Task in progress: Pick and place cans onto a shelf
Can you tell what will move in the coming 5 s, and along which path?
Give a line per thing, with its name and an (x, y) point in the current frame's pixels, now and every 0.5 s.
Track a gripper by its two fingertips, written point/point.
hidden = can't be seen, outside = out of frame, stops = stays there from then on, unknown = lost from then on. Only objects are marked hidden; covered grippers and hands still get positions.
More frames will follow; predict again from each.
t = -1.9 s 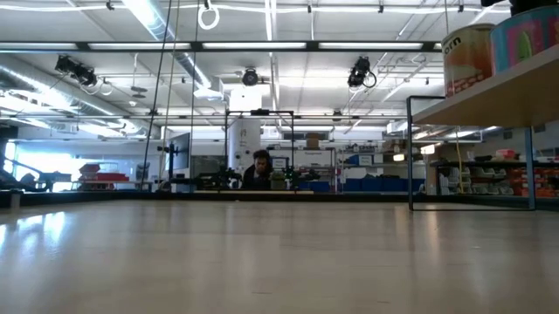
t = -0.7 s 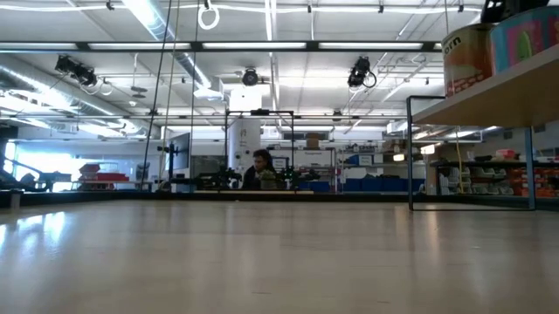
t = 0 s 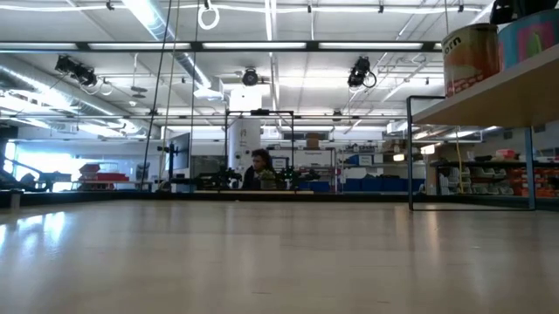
robot's right gripper: (535, 31)/(535, 31) outside outside outside outside outside outside outside outside outside outside

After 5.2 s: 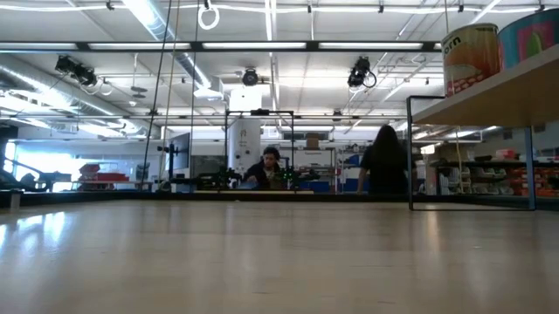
green polka-dot can: hidden hidden hidden hidden hidden hidden (35, 195) (87, 195) (175, 194) (245, 194) (245, 193)
robot's left gripper: outside outside outside outside outside outside outside (229, 118)/(229, 117) outside (150, 14)/(150, 12) (167, 26)/(168, 25)
robot's right gripper: outside outside outside outside outside outside outside outside outside (238, 88)/(229, 120) (259, 164)/(244, 174)

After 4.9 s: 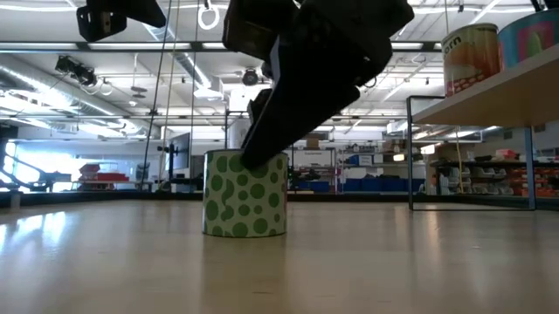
robot's left gripper: (164, 24)/(164, 23) (173, 31)/(173, 30) (183, 34)/(183, 32) (187, 32)/(187, 31) stops
robot's right gripper: (258, 160)/(244, 172) (258, 171)/(247, 175) outside/(267, 21) outside outside outside outside outside outside outside outside

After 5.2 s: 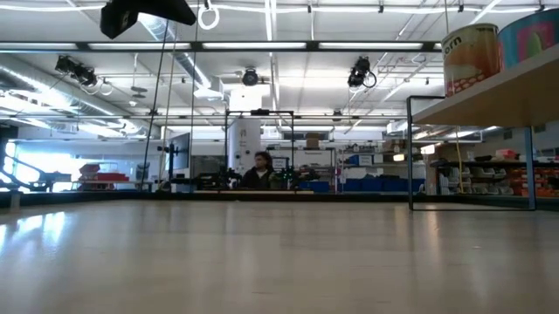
robot's left gripper: (194, 23)/(194, 22) (209, 52)/(210, 52) (196, 87)/(197, 87) (194, 82)/(194, 82) (195, 66)/(195, 65) (196, 52)/(196, 52) (196, 54)/(196, 53) (196, 57)/(196, 57) (196, 57)/(196, 57) (190, 69)/(190, 69) (165, 15)/(165, 15)
robot's right gripper: outside outside (453, 15)/(453, 16) (499, 26)/(499, 26) (485, 29)/(485, 29) (482, 15)/(482, 15) (529, 39)/(530, 39) (491, 87)/(491, 87) (486, 96)/(488, 96) stops

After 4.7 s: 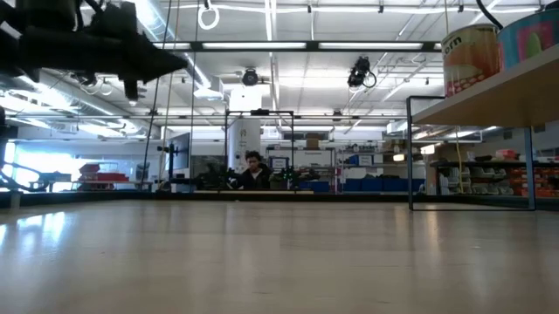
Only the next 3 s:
robot's left gripper: (187, 64)/(187, 64) (132, 3)/(132, 3) (103, 46)/(103, 46) (117, 33)/(117, 33) (128, 59)/(124, 57) stops

